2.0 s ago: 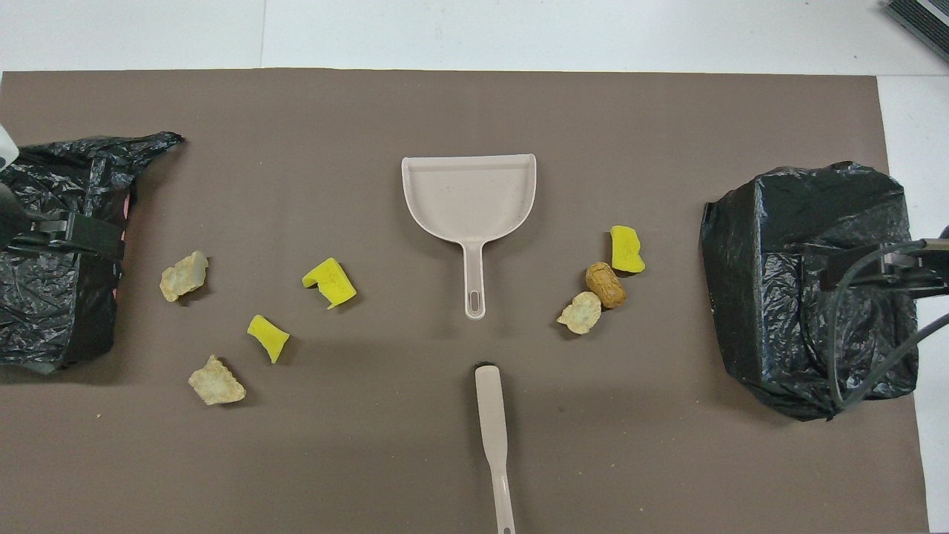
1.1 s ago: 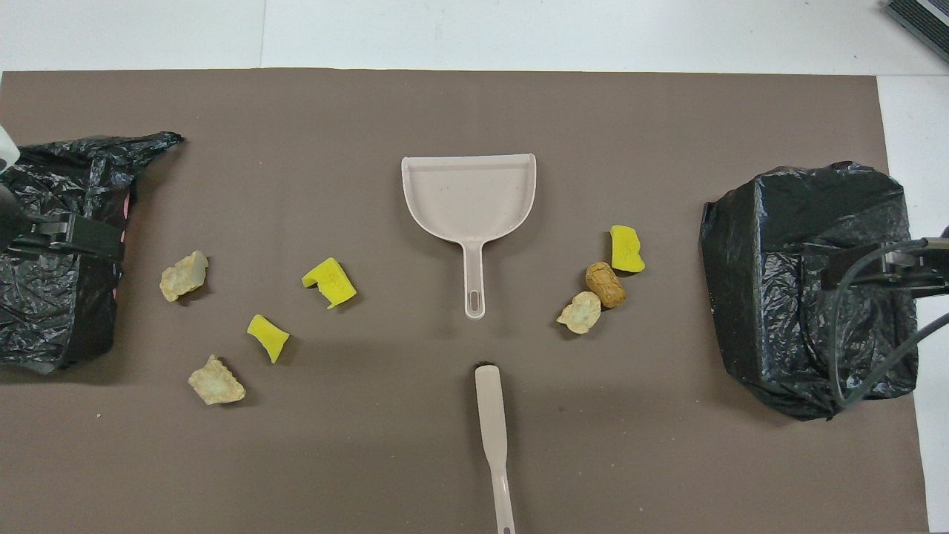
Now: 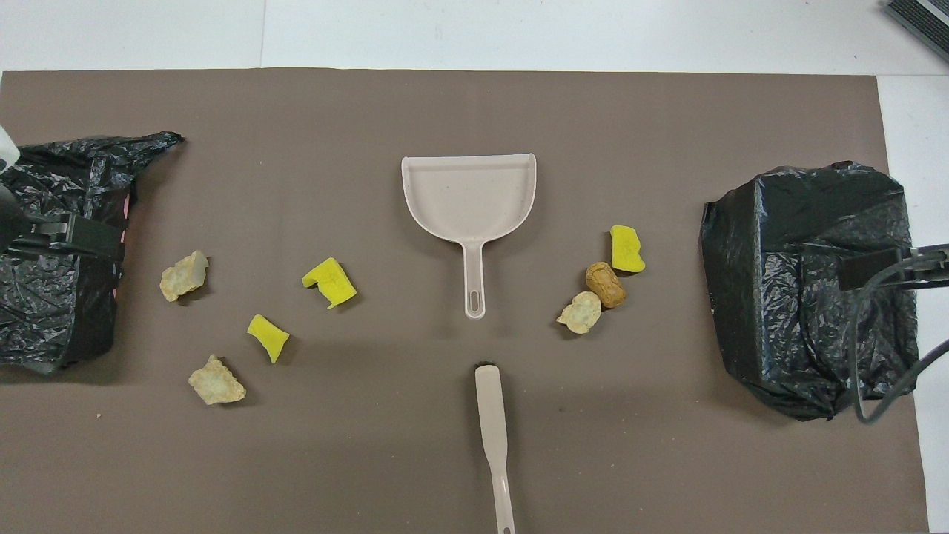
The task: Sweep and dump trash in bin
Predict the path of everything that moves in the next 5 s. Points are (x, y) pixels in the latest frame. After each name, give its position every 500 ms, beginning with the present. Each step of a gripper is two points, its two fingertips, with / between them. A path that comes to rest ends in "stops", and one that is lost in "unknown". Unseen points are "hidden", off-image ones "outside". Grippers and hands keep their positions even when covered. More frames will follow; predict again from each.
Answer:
beige hand brush: (495, 449) (495, 449) (495, 449) (495, 449) (495, 449) (495, 449) (495, 449) (495, 449) (495, 449) (490, 446) (472, 436)
robot's left gripper: (115, 251)/(34, 250) (115, 251)/(34, 251) (125, 256)/(45, 254) (253, 292)/(176, 290) (385, 351)/(311, 349) (472, 434)/(403, 427) (523, 482)/(461, 477) (532, 495)/(473, 491) (529, 495)/(470, 494) (529, 497)/(479, 499) (499, 488)/(483, 489)
robot's right gripper: (934, 275)/(846, 278) (938, 281)/(849, 285) (944, 287)/(855, 291) (946, 297)/(857, 300) (947, 301)/(858, 303) (948, 311)/(859, 314) (929, 313)/(843, 316) (821, 283)/(743, 294) (709, 268)/(641, 272) (689, 267)/(622, 270) (621, 256)/(557, 256)

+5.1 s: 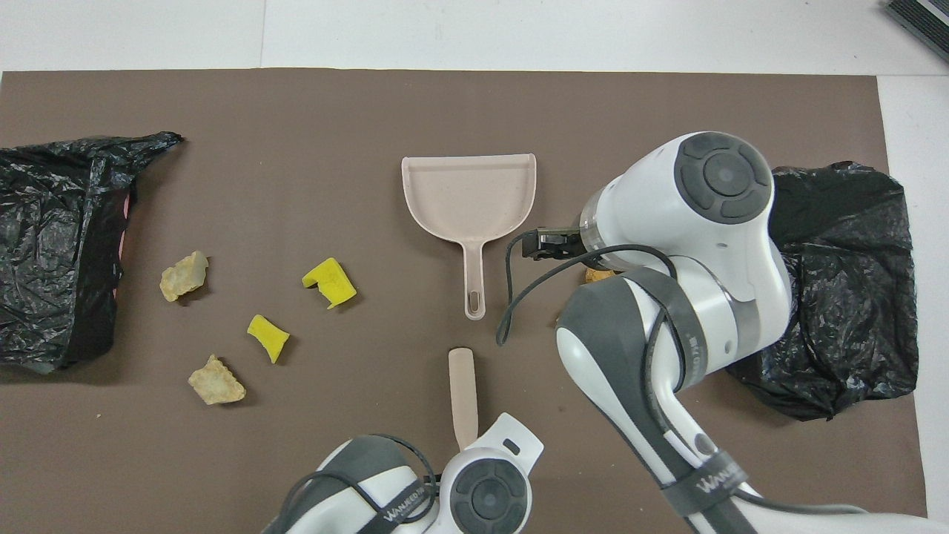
beige dustpan: (470, 208) (470, 208) (470, 208) (470, 208) (462, 205) (453, 194) (450, 270) (466, 319) (445, 323) (427, 323) (427, 323)
beige hand brush: (467, 433) (391, 374) (314, 320) (217, 292) (139, 303) (183, 311) (256, 319) (230, 328) (201, 393) (203, 425) (272, 376)
notched yellow sponge piece: (331, 282) (331, 282) (305, 268) (305, 268) (305, 268) (305, 268) (338, 268) (342, 268) stops
small yellow sponge wedge: (268, 337) (268, 337) hidden (268, 337) (268, 337) (268, 337) (280, 346) (280, 350) (280, 350) (281, 350) (316, 327)
pale oblong bread chunk: (184, 276) (184, 276) (184, 276) hidden (184, 276) (218, 263) (291, 264) stops
pale angular bread chunk: (216, 383) (216, 383) hidden (216, 383) (216, 383) (216, 383) (216, 383) (216, 383) (216, 383) (232, 373) (294, 336)
robot's left gripper: (482, 478)/(466, 480) (402, 413)/(386, 415) (323, 360)/(307, 361) (233, 329)/(215, 333) (150, 337)/(132, 343) (194, 348)/(177, 351) (267, 356)/(251, 356) (245, 364)/(228, 368) (215, 429)/(197, 439) (227, 455)/(211, 465) (301, 403)/(287, 412)
robot's right gripper: (601, 254)/(539, 253) (522, 262)/(464, 263) (495, 273)/(440, 278) (491, 292)/(450, 296) (480, 291)/(461, 293) (491, 281)/(472, 286) (554, 308)/(545, 327) (570, 330)/(567, 349) (545, 328)/(542, 348) (525, 339)/(521, 358) (525, 339)/(521, 358)

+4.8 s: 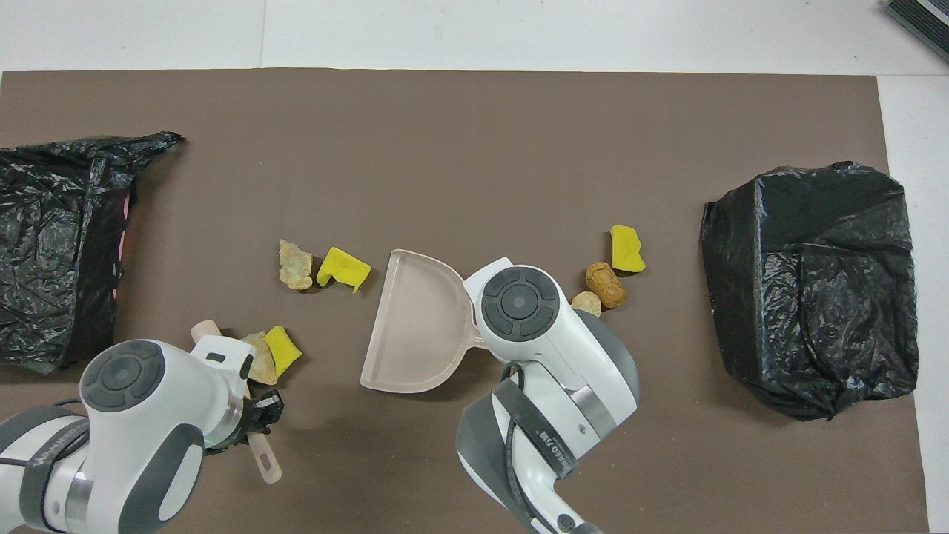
beige dustpan: (427, 323) (427, 323) (427, 323) (429, 323) (430, 320) (430, 319) (430, 319) (430, 319) (437, 308) (509, 271) (679, 259)
beige hand brush: (234, 396) (316, 353) (378, 362) (359, 339) (283, 295) (285, 283) (338, 312) (371, 341) (343, 320) (309, 298) (344, 327)
notched yellow sponge piece: (342, 268) (350, 265) (372, 255) (381, 251) (381, 250) (381, 249) (395, 255) (424, 269) (436, 262) (512, 216) (683, 197)
small yellow sponge wedge: (282, 349) (356, 303) (425, 314) (450, 314) (450, 308) (451, 307) (451, 307) (456, 316) (463, 311) (536, 277) (707, 266)
pale oblong bread chunk: (295, 266) (301, 260) (304, 259) (305, 258) (305, 258) (326, 268) (372, 293) (408, 300) (413, 292) (479, 250) (639, 235)
pale angular bread chunk: (258, 357) (337, 311) (401, 314) (422, 314) (418, 313) (420, 311) (420, 311) (432, 318) (439, 308) (510, 269) (675, 257)
robot's left gripper: (262, 426)/(247, 435) (339, 384)/(324, 391) (411, 396)/(395, 399) (378, 385)/(362, 386) (279, 333)/(263, 334) (271, 315)/(256, 314) (335, 352)/(320, 347) (372, 386)/(357, 382) (350, 364)/(334, 362) (308, 334)/(292, 334) (347, 349)/(331, 351)
robot's right gripper: (525, 339)/(521, 358) (525, 339)/(521, 358) (525, 339)/(521, 358) (526, 338)/(522, 358) (531, 339)/(526, 357) (530, 337)/(526, 356) (530, 337)/(526, 356) (530, 337)/(526, 356) (532, 334)/(527, 353) (607, 300)/(599, 320) (811, 291)/(803, 314)

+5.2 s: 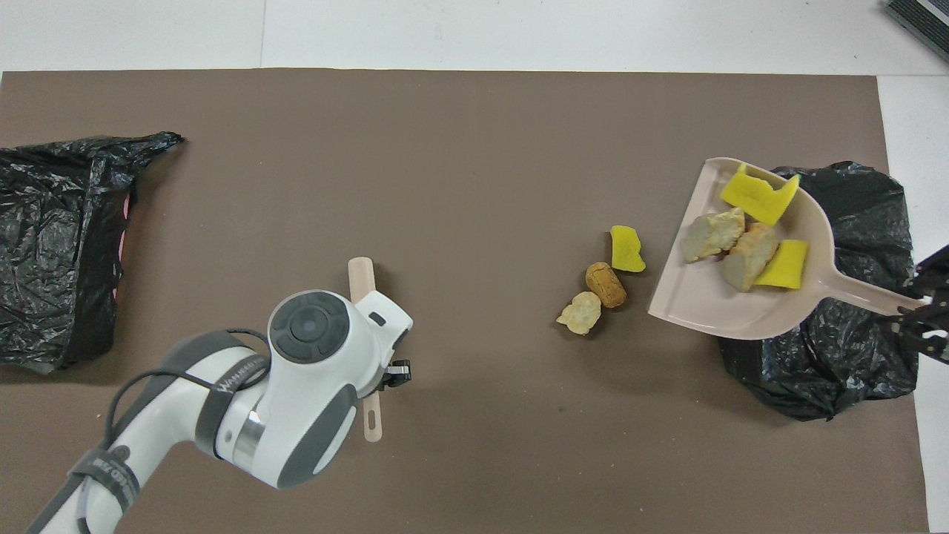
beige dustpan: (756, 258) (878, 277) (893, 295) (904, 302) (919, 308) (921, 303) (914, 296) (792, 252) (623, 222) (475, 204) (432, 207)
beige hand brush: (366, 344) (424, 412) stops
notched yellow sponge piece: (759, 194) (875, 218) (848, 242) (806, 270) (811, 270) (813, 271) (813, 271) (813, 271) hidden (813, 271) (813, 271)
small yellow sponge wedge: (784, 266) (910, 283) (906, 291) (864, 312) (873, 316) (836, 307) hidden (850, 294) hidden (850, 294) (850, 294)
pale oblong bread chunk: (712, 234) (830, 261) (820, 289) (780, 292) (780, 292) (780, 292) (780, 292) (780, 292) hidden (780, 292) (780, 292)
pale angular bread chunk: (750, 257) (873, 277) (866, 294) (805, 322) (811, 325) (811, 325) (811, 325) (811, 325) hidden (811, 325) (811, 325)
robot's left gripper: (379, 381)/(364, 383) (438, 449)/(423, 451) (439, 423)/(399, 430) (360, 336)/(301, 344) (229, 283)/(163, 287) (146, 255)/(69, 258) stops
robot's right gripper: (892, 296)/(885, 320) outside outside outside outside outside outside outside (678, 337)/(652, 345) (484, 296)/(462, 296) (442, 295)/(422, 297)

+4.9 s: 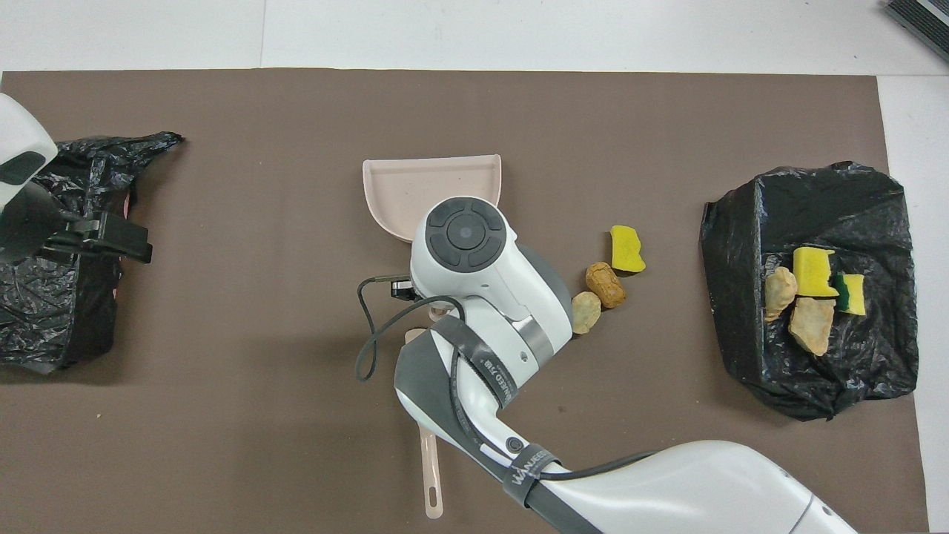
beige dustpan: (433, 208) (428, 202) (426, 207) (426, 208) (426, 208) (426, 208) (426, 208) (421, 202) (408, 185) (394, 185) (392, 245)
beige hand brush: (424, 415) (424, 415) (424, 415) (424, 415) (424, 415) (424, 415) (422, 415) (431, 410) (477, 391) (583, 332) (673, 287)
robot's left gripper: (143, 252)/(65, 253) (144, 252)/(66, 253) (146, 252)/(69, 252) (176, 251)/(102, 248) (290, 240)/(224, 235) (391, 236)/(332, 234) (454, 266)/(399, 265) (439, 274)/(417, 275) (412, 258)/(393, 258) (348, 257)/(331, 248) (311, 290)/(301, 273)
robot's right gripper: (447, 295)/(427, 296) (437, 289)/(417, 289) (438, 292)/(411, 292) (454, 299)/(394, 300) (471, 434)/(408, 448) (460, 458)/(403, 474) (451, 467)/(412, 479) (441, 473)/(424, 478) (488, 455)/(470, 459) (600, 393)/(581, 394) (709, 333)/(692, 337)

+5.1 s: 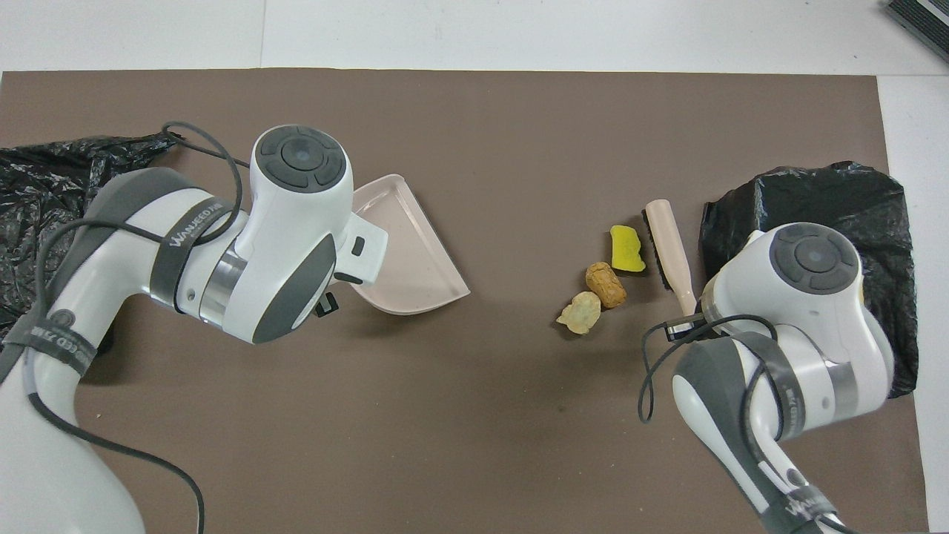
beige dustpan: (391, 252) (418, 313) (448, 338) (455, 338) (460, 337) (464, 337) (466, 337) (466, 337) (460, 333) (444, 322) (420, 304)
beige hand brush: (682, 282) (648, 294) (620, 307) (656, 294) (597, 328) (529, 360) (534, 352) (564, 363) (536, 382) (533, 380) (528, 408)
oblong yellow sponge piece: (626, 249) (612, 257) (587, 267) (602, 267) (549, 282) (473, 316) (466, 314) (466, 311) (461, 308) (445, 298) (423, 280)
brown bread nugget: (605, 285) (603, 285) (581, 298) (581, 297) (552, 317) (448, 362) (465, 376) (477, 372) (460, 367) (433, 356) (409, 338)
pale striped croissant piece: (580, 313) (580, 315) (569, 334) (569, 334) (564, 353) (523, 372) (519, 371) (524, 370) (502, 366) (469, 350) (443, 331)
robot's left gripper: (309, 296)/(300, 278) (327, 331)/(324, 312) (362, 362)/(359, 343) (374, 369)/(369, 350) (378, 368)/(374, 350) (383, 369)/(379, 350) (384, 367)/(380, 349) (382, 366)/(378, 348) (382, 365)/(378, 347) (364, 353)/(360, 335) (307, 303)/(303, 285)
robot's right gripper: (704, 332)/(687, 335) (673, 344)/(657, 348) (639, 359)/(623, 362) (680, 346)/(664, 350) (625, 381)/(610, 387) (552, 418)/(536, 423) (557, 409)/(540, 413) (603, 433)/(586, 436) (540, 448)/(524, 450) (551, 448)/(533, 450) (526, 513)/(506, 515)

